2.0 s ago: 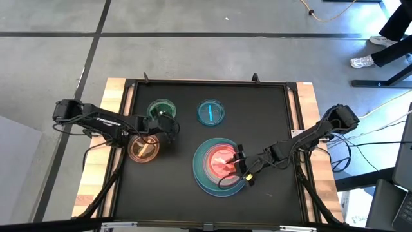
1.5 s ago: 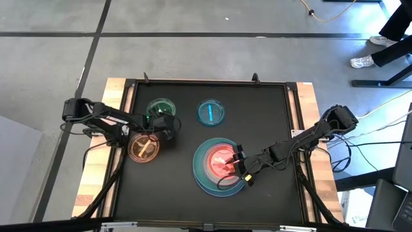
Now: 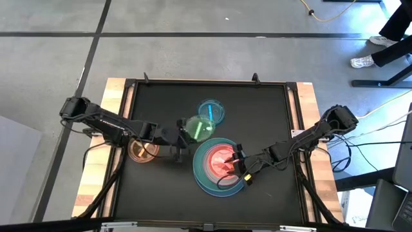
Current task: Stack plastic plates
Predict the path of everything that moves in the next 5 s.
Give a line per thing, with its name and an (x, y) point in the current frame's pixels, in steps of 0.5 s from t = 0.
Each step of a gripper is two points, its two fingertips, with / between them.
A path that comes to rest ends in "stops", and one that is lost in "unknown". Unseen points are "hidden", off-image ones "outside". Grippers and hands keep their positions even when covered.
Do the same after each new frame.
translucent green plate: (200, 128) (216, 144) (225, 152) (226, 155) (226, 155) (226, 155) (224, 157) (222, 161) stops
robot's left gripper: (197, 142)/(197, 142) (207, 156)/(207, 156) (219, 167)/(219, 167) (220, 159)/(218, 164) (224, 149)/(224, 154) (228, 149)/(227, 154) (222, 164)/(220, 168) (221, 166)/(220, 171) (217, 149)/(216, 154) (202, 126)/(203, 131) (207, 123)/(207, 127)
robot's right gripper: (227, 172)/(225, 163) (242, 169)/(240, 159) (245, 172)/(243, 162) (245, 172)/(243, 162) (244, 168)/(243, 159) stops

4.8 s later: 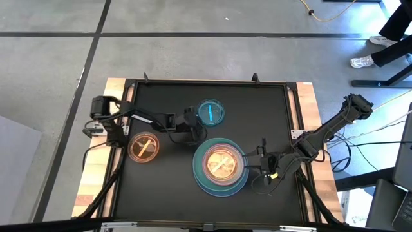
translucent blue plate: (210, 112) (210, 112) (204, 111) (213, 129) (219, 155) (218, 158) (221, 163) stops
robot's left gripper: (203, 124)/(204, 128) (207, 122)/(207, 126) (206, 124)/(206, 124) (211, 140)/(211, 140) (211, 167)/(211, 167) (212, 165)/(211, 167) (213, 159)/(212, 165) (195, 154)/(196, 160) (161, 155)/(165, 160) (155, 152)/(159, 155) (156, 153)/(157, 155)

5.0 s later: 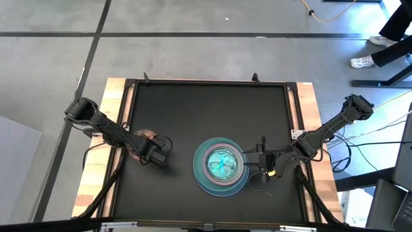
translucent orange plate: (143, 144) (164, 141) (188, 151) (212, 160) (218, 163) (221, 164) stops
robot's left gripper: (156, 153)/(157, 155) (169, 156)/(169, 156) (193, 166)/(193, 167) (204, 173)/(204, 173) (211, 172)/(211, 174) (210, 168)/(209, 174) (193, 145)/(193, 150) (172, 127)/(173, 129) (168, 129)/(168, 129) (165, 129)/(165, 129) (161, 126)/(161, 126)
robot's right gripper: (243, 163)/(242, 153) (243, 162)/(242, 152) (243, 162)/(242, 153) (243, 163)/(242, 153) (243, 163)/(242, 153) (243, 164)/(242, 154) (240, 154)/(239, 145) (236, 144)/(236, 143) (252, 136)/(252, 136) (259, 136)/(259, 135) (258, 136)/(258, 136)

